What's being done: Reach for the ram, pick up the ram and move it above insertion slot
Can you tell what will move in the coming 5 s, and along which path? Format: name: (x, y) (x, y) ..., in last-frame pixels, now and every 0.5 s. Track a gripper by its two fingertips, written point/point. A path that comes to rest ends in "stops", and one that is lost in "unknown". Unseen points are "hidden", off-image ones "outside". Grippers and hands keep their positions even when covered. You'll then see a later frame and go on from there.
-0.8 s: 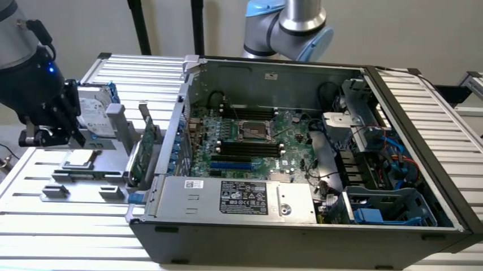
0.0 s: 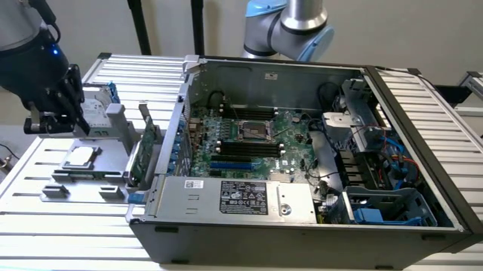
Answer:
green RAM stick: (78, 133) (87, 126) (95, 119) (103, 111) (111, 104) (123, 101) (139, 100) (155, 100) (171, 100) (185, 101) (195, 99)
gripper: (85, 132)/(85, 133) (89, 123)/(89, 125) (97, 114)/(96, 116) (108, 106)/(108, 108) (121, 101)/(121, 102) (136, 99)/(136, 100) (152, 99)/(152, 101) (167, 99)/(167, 101) (183, 99)/(183, 101) (198, 100)/(198, 101) (211, 99)/(212, 101)

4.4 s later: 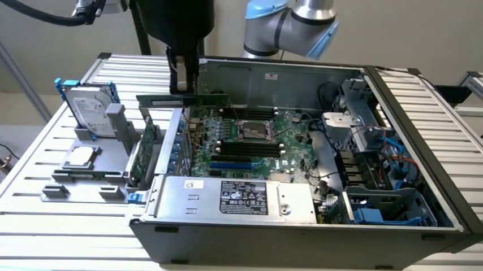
green RAM stick: (183, 101) (193, 99) (202, 97) (212, 96) (221, 94) (227, 93) (233, 93) (239, 92) (243, 92) (246, 91) (248, 90)
gripper: (195, 100)/(195, 101) (209, 99)/(210, 101) (218, 97)/(218, 99) (225, 95)/(225, 97) (232, 94)/(232, 95) (239, 92)/(239, 93) (245, 91)/(245, 93) (249, 92)/(249, 93) (252, 92)/(252, 93) (254, 91)/(254, 92) (256, 89)/(256, 91)

